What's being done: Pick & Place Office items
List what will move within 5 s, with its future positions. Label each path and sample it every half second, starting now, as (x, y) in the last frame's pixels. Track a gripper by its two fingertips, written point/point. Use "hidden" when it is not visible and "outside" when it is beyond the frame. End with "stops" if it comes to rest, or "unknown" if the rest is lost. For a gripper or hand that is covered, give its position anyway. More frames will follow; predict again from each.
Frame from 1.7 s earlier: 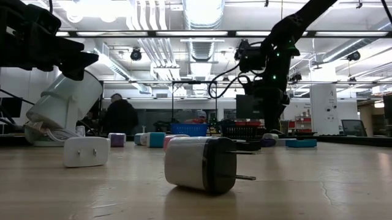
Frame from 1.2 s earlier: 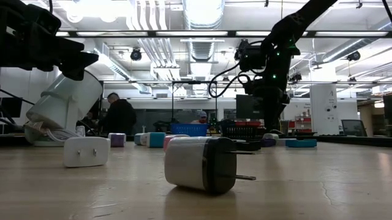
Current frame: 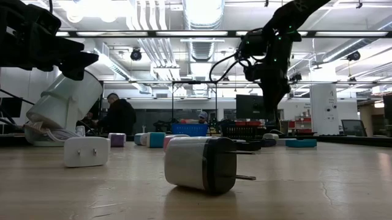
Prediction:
robot's right gripper: (267, 111)/(269, 112) (267, 111)/(270, 113) (267, 112)/(271, 114) (266, 113)/(272, 116) (270, 125)/(275, 125) (267, 127)/(273, 126) (269, 136)/(274, 134) (269, 139)/(274, 138) stops

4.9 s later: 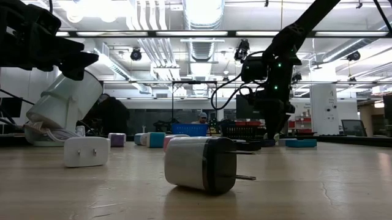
small white charger: (271, 138) (266, 125) (261, 112) (248, 94) (231, 86) (213, 87) (203, 94) (198, 105) (196, 116) (195, 120) (195, 122)
robot's right gripper: (272, 139)/(275, 138) (270, 131)/(274, 130) (264, 113)/(268, 113) (247, 91)/(251, 92) (230, 83)/(234, 84) (211, 87)/(215, 88) (202, 95)/(205, 96) (198, 105)/(201, 106) (196, 119)/(198, 119) stops

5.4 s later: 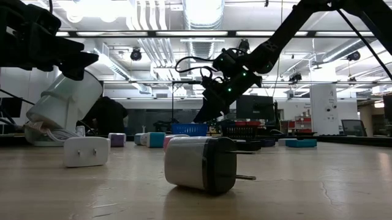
robot's right gripper: (195, 121)/(199, 122) (194, 121)/(199, 122) (194, 112)/(199, 114) (211, 75)/(214, 80) (232, 51)/(233, 59) (245, 47)/(244, 55) (267, 49)/(266, 55) (280, 64)/(279, 70) stops

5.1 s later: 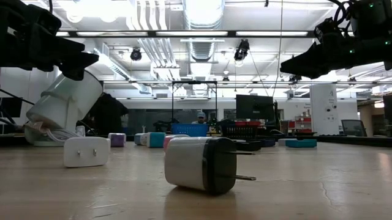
robot's left gripper: (99, 59)/(85, 50) (101, 55)/(88, 46) (105, 56)/(99, 48) (124, 58)/(125, 51) (117, 84)/(123, 82) (118, 102)/(120, 100) (125, 113)/(123, 113) (123, 120)/(117, 122) (123, 122)/(118, 124) (121, 133)/(116, 135) (118, 144)/(113, 145)

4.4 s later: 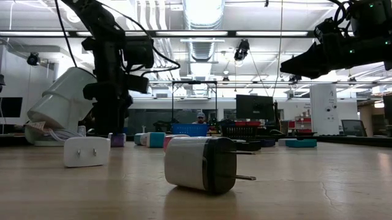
purple and white charger: (117, 140) (117, 140) (117, 140) (116, 140) (119, 136) (135, 118) (150, 100) (173, 80) (179, 88) (184, 105) (189, 123)
robot's left gripper: (121, 133)/(115, 134) (118, 143)/(113, 144) (119, 145)/(114, 146) (118, 145)/(116, 146) (118, 145)/(116, 146) (127, 129)/(126, 129) (154, 103)/(155, 101) (181, 78)/(185, 75) (181, 88)/(186, 87) (188, 111)/(193, 110) (191, 126)/(196, 125)

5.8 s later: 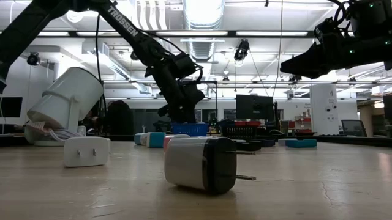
robot's left gripper: (189, 129)/(195, 128) (188, 129)/(195, 128) (188, 129)/(196, 128) (188, 129)/(196, 127) (197, 100)/(204, 97) (188, 68)/(193, 68) (168, 71)/(172, 71) (150, 88)/(155, 86) (149, 103)/(148, 103) (149, 122)/(140, 126) (148, 124)/(139, 127)

